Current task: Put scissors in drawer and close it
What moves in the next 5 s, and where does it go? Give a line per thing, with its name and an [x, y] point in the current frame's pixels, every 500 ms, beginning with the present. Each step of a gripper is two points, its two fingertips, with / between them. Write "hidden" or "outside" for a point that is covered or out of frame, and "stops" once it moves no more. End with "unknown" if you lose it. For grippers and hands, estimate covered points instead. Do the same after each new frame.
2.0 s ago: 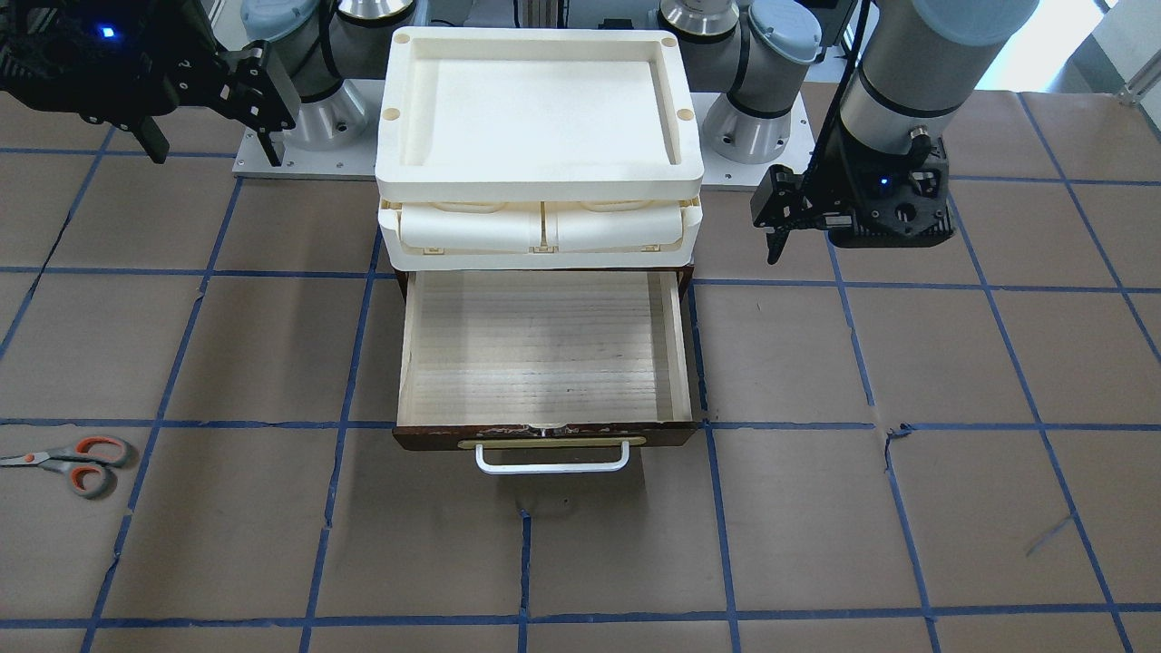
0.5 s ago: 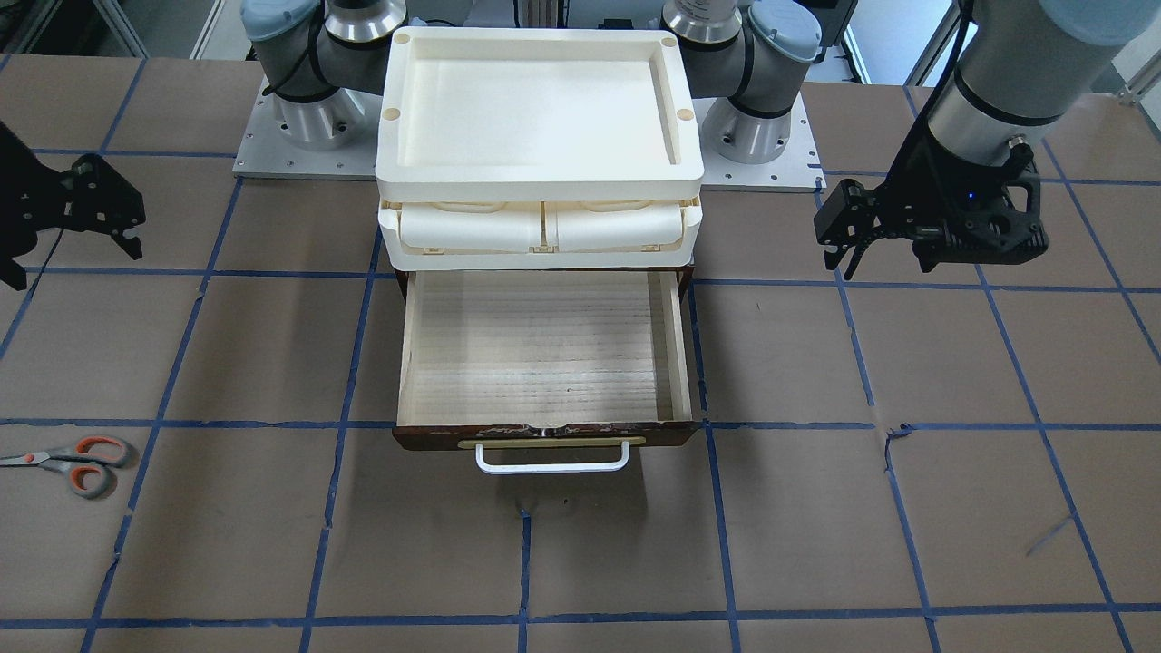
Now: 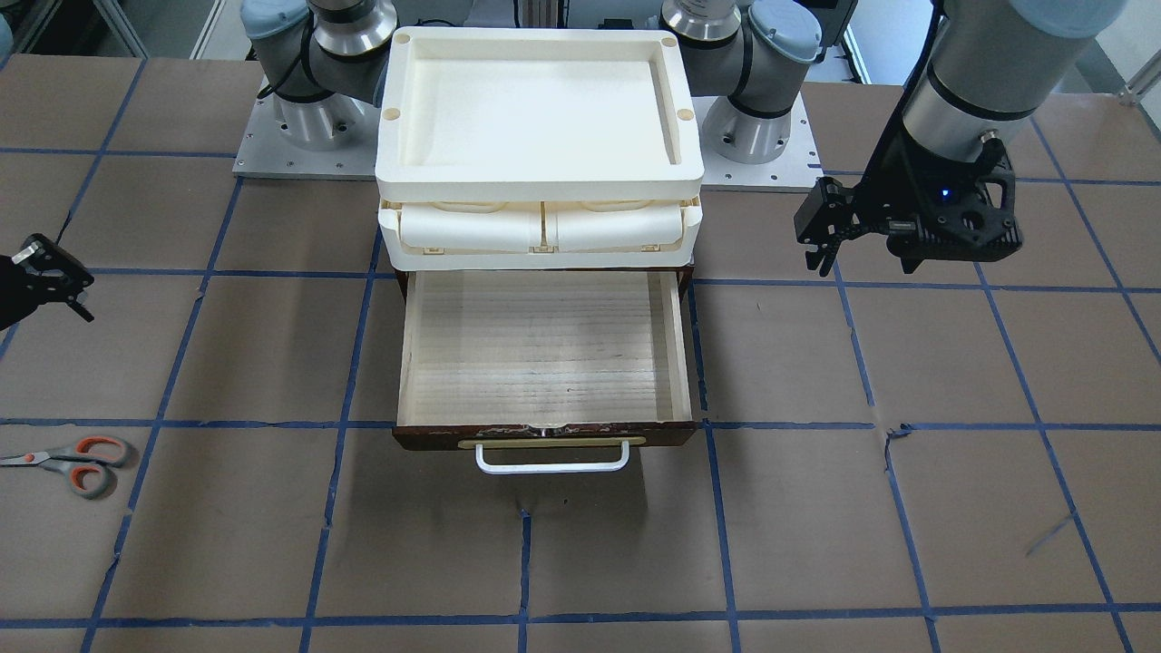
orange-handled scissors: [54, 463] [54, 463] [54, 463] [54, 463] [55, 462] [56, 460] [56, 454] [57, 447] [57, 441] [79, 433] [305, 409]
robot's left gripper: [900, 266]/[813, 264] [869, 270]/[784, 265] [854, 268]/[770, 262] stops
robot's right gripper: [88, 320]/outside [36, 376]/outside [45, 411]/[9, 477] [66, 423]/[41, 486] [70, 428]/[49, 488] [68, 437]/[54, 483] [64, 447]/[56, 472] [23, 452]/[13, 475] [1, 445]/outside [65, 426]/[52, 452] [290, 403]/[282, 431]

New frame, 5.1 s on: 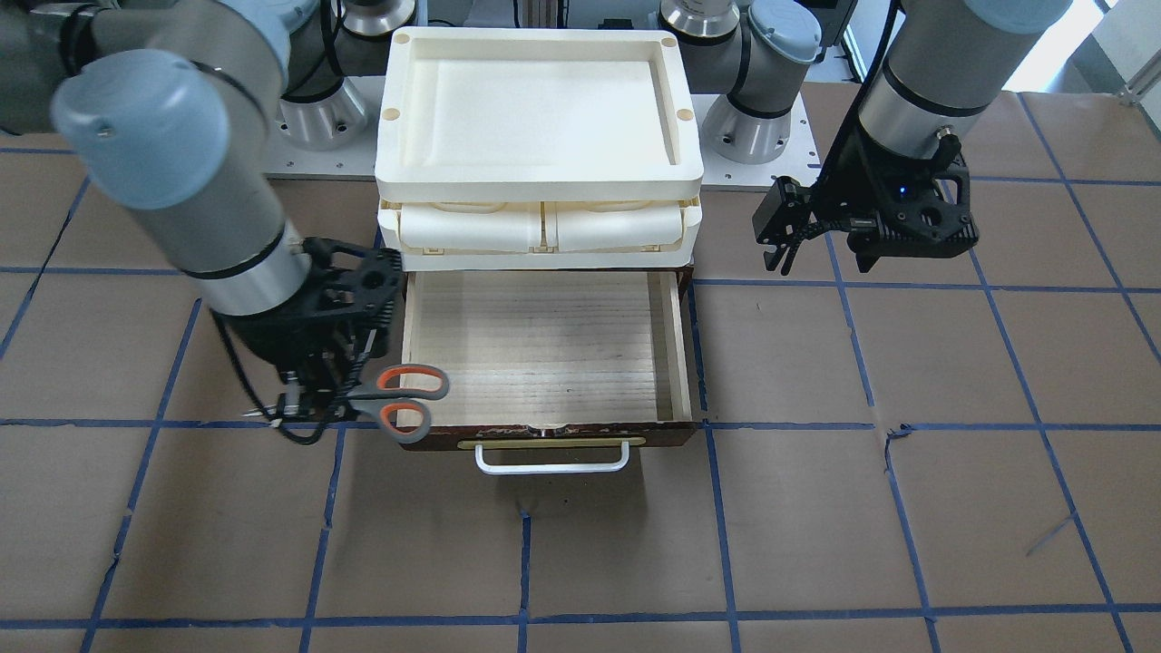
orange-handled scissors: [363, 403] [509, 361] [547, 366] [559, 373] [559, 379] stops
robot's left gripper: [856, 265]/[772, 264] [855, 265]/[770, 264] [854, 265]/[770, 264] [854, 265]/[770, 264] [857, 265]/[773, 264] [856, 265]/[772, 265] [855, 264]/[772, 264] [859, 267]/[775, 267] [868, 270]/[783, 271] [876, 285]/[789, 286] [865, 363]/[779, 362]
robot's right gripper: [353, 389]/[347, 416] [506, 344]/[503, 368] [549, 353]/[549, 377] [549, 355]/[549, 378] [550, 362]/[550, 385] [553, 368]/[552, 390] [552, 366]/[551, 390] [550, 345]/[548, 395] [513, 337]/[497, 409] [362, 290]/[304, 365] [297, 244]/[202, 295]

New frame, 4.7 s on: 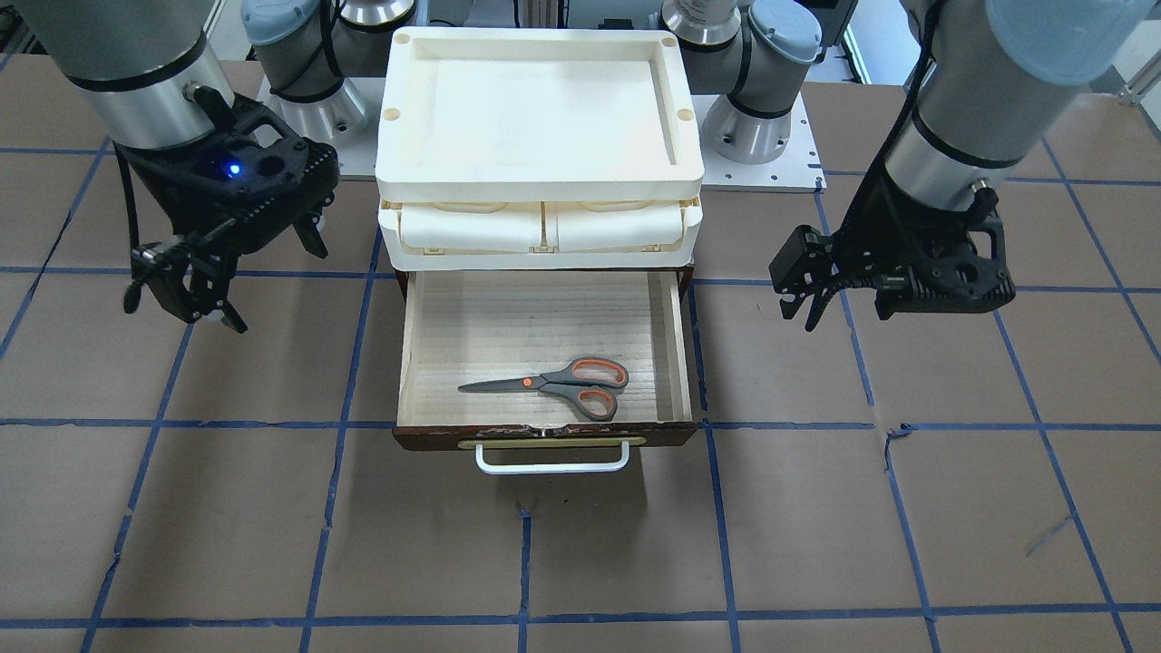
orange-handled scissors: [557, 385] [557, 385] [557, 385] [557, 385] [557, 385] [557, 381] [559, 373] [560, 365] [558, 350] [552, 327] [548, 308]
wooden drawer with white handle: [544, 363] [544, 363] [544, 363] [544, 363] [544, 363] [545, 360] [546, 353] [547, 347] [546, 331] [538, 308] [533, 288]
robot's left gripper: [875, 311]/[788, 312] [850, 413]/[765, 408] [805, 500]/[729, 498] [753, 484]/[682, 487] [734, 456]/[664, 460] [731, 440]/[663, 444] [730, 425]/[662, 430] [714, 406]/[646, 410] [693, 390]/[625, 394] [678, 367]/[609, 371] [669, 346]/[601, 348]
robot's right gripper: [321, 262]/[247, 330] [284, 234]/[177, 266] [297, 209]/[195, 216] [311, 214]/[213, 220] [299, 214]/[200, 219] [289, 216]/[188, 219] stops

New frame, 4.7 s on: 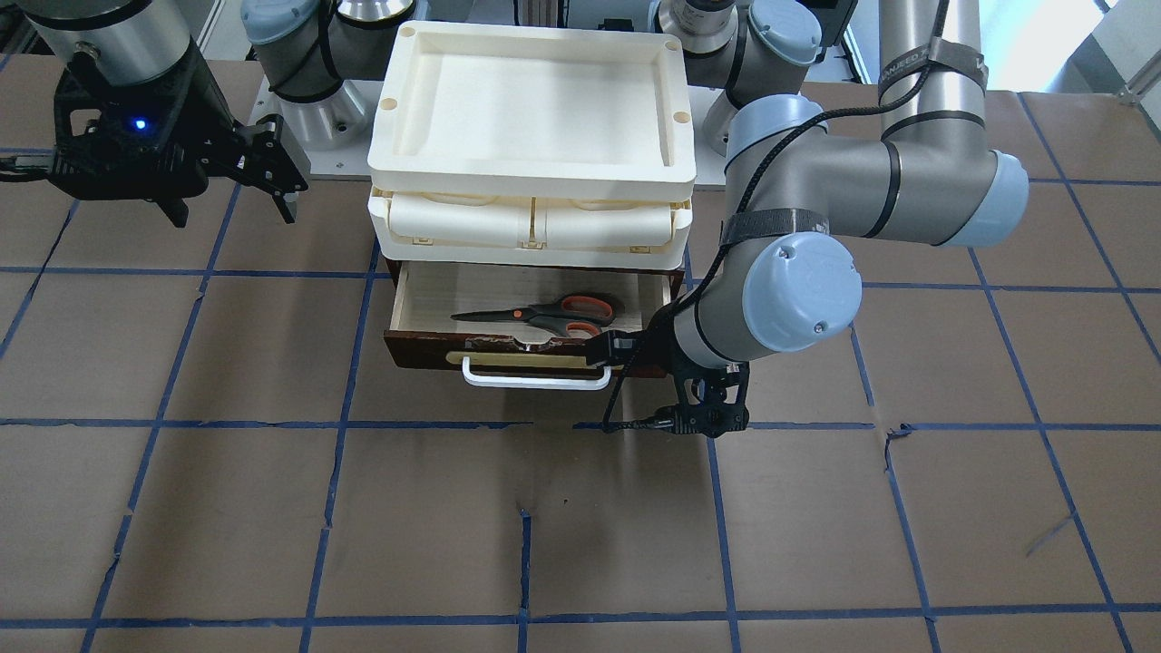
orange-handled scissors: [548, 316] [548, 301] [548, 291] [550, 288] hidden hidden hidden hidden hidden hidden hidden
wooden drawer with white handle: [533, 296] [533, 282] [534, 273] [536, 269] [537, 265] [539, 261] stops
robot's left gripper: [671, 357]/[603, 359] [669, 339]/[602, 341] [671, 328]/[604, 330] [676, 329]/[609, 330] [687, 325]/[619, 327] [690, 310]/[622, 312] [690, 303]/[622, 305] [691, 306]/[623, 308] [725, 336]/[652, 339] [838, 321]/[758, 330] [867, 324]/[780, 333]

